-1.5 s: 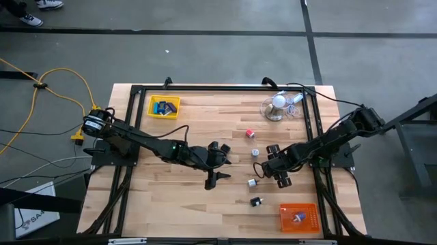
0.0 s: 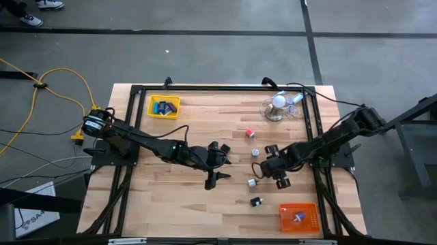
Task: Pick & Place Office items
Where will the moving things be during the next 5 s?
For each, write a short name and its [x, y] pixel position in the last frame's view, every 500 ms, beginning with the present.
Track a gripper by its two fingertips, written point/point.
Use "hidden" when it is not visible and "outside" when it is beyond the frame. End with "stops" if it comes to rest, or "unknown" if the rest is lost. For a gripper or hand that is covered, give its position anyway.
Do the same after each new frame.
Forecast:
robot's right gripper: [269, 173]/[268, 168] [274, 176]/[272, 170] [283, 195]/[281, 188] [288, 211]/[285, 204] [292, 218]/[290, 211] [289, 217]/[288, 210] [288, 216]/[287, 210] [288, 218]/[287, 211] stops

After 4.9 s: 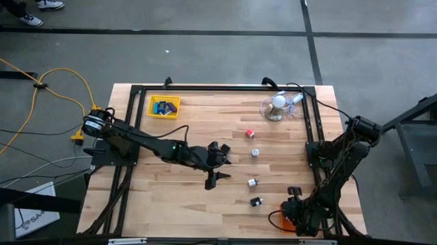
robot's left gripper: [231, 163]/[231, 175] [231, 163]/[231, 175] [231, 163]/[232, 174] [220, 145]/[221, 156] [195, 108]/[201, 117] [179, 108]/[185, 117] [172, 111]/[178, 119] [169, 113]/[174, 122] stops
robot's right gripper: [288, 220]/[287, 212] [289, 220]/[286, 212] [286, 217]/[283, 208] [280, 206]/[276, 197] [268, 190]/[265, 181] [257, 173]/[256, 165] [252, 166]/[251, 158] [234, 162]/[234, 154] [220, 158]/[220, 150] [216, 149]/[217, 143] [217, 145]/[218, 139]

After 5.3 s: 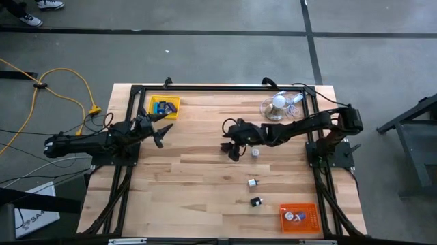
robot's right gripper: [221, 143]/[222, 137] [223, 143]/[225, 136] [223, 139]/[226, 134] [220, 148]/[224, 142] [222, 149]/[226, 143] [223, 149]/[227, 144] [223, 151]/[227, 145] [222, 149]/[226, 143] [224, 148]/[228, 143] stops

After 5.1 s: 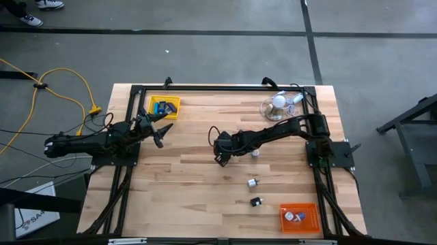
robot's right gripper: [223, 151]/[229, 144] [224, 150]/[229, 145] [224, 150]/[228, 145] [224, 149]/[228, 145] [225, 147]/[228, 142] [235, 153]/[238, 147] [253, 172]/[256, 166] [275, 189]/[278, 183] [293, 201]/[297, 196] [300, 213]/[304, 207] [300, 214]/[303, 208]

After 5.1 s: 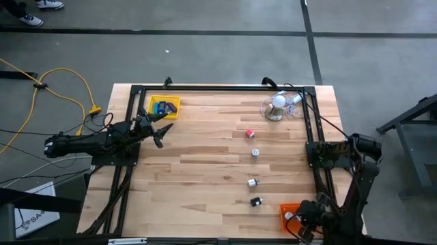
robot's right gripper: [299, 214]/[302, 208] [297, 213]/[301, 207] [295, 212]/[298, 207] [294, 212]/[297, 206] [294, 213]/[297, 207] [293, 213]/[297, 206] [293, 213]/[297, 206] [292, 214]/[297, 206] [292, 214]/[296, 205] [292, 211]/[297, 203] [285, 210]/[289, 201]

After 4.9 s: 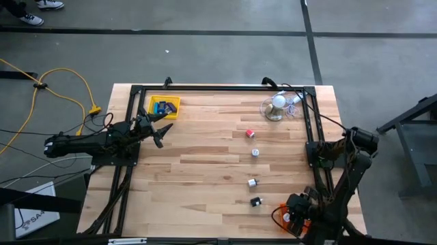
robot's right gripper: [288, 210]/[292, 201] [272, 208]/[274, 198] [258, 208]/[256, 198] [255, 205]/[252, 195] [254, 205]/[251, 196] [255, 208]/[252, 198] [255, 207]/[253, 197] [255, 206]/[253, 198] [254, 208]/[251, 201] [259, 213]/[254, 207] [258, 211]/[252, 206]

